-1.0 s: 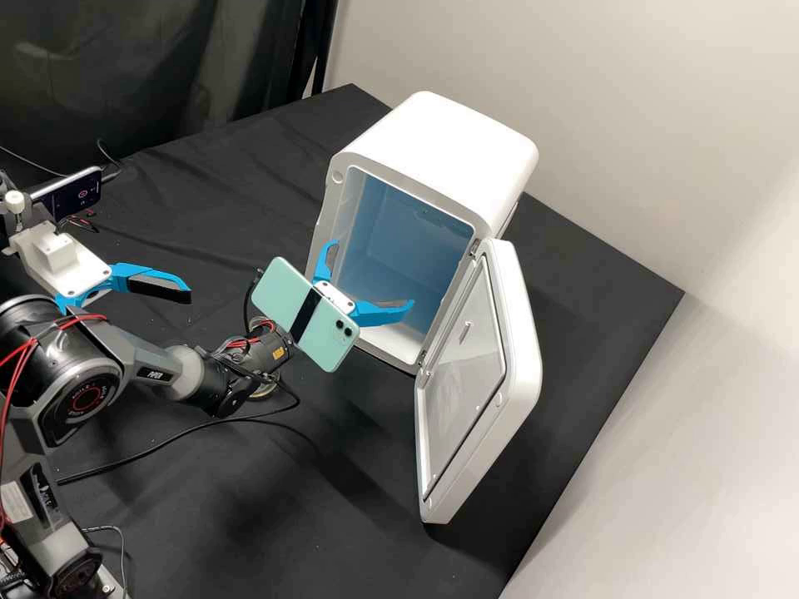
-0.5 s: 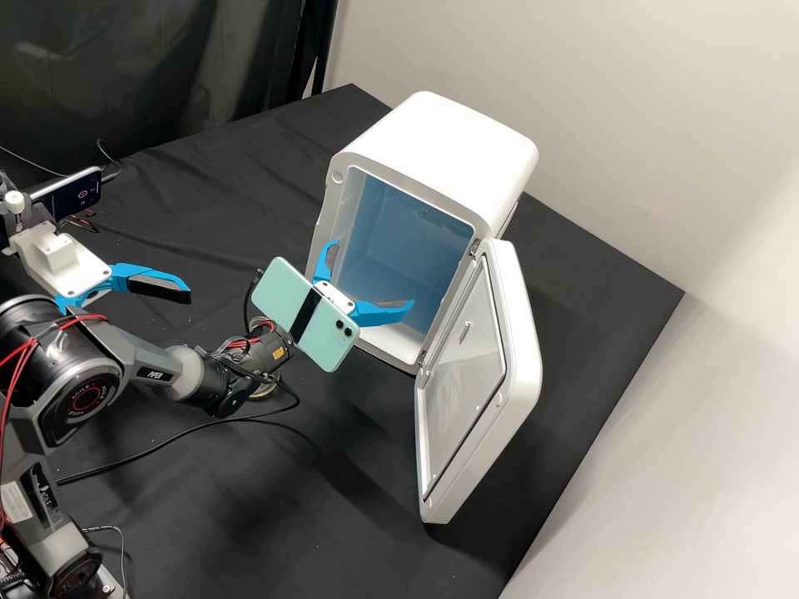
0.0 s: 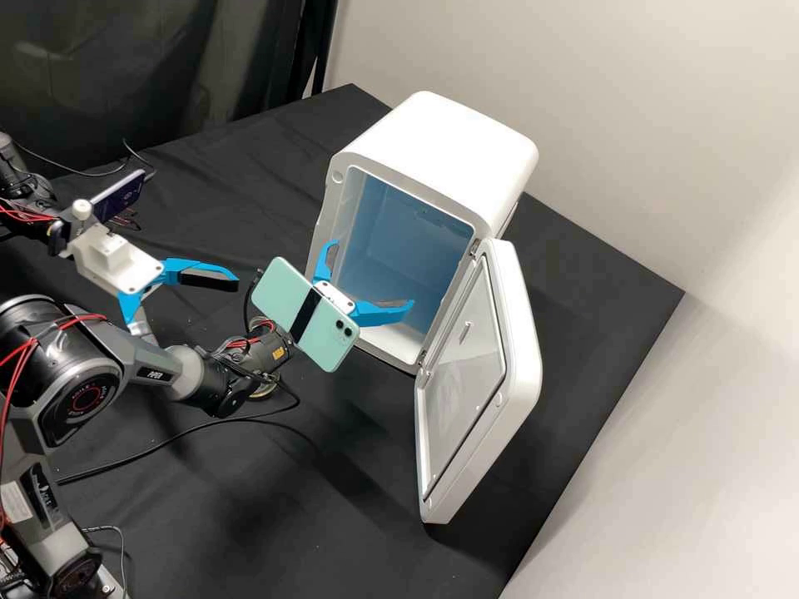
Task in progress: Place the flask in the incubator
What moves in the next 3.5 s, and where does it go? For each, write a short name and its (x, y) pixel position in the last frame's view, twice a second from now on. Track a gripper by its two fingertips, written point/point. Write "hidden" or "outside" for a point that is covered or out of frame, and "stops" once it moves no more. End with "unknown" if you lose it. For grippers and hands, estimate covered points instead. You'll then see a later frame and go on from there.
left gripper: (238, 286)/(160, 353) (262, 273)/(193, 340) (264, 271)/(193, 340) (259, 266)/(191, 335) (244, 240)/(189, 305) (209, 268)/(133, 332) (188, 289)/(100, 351) (189, 289)/(100, 352)

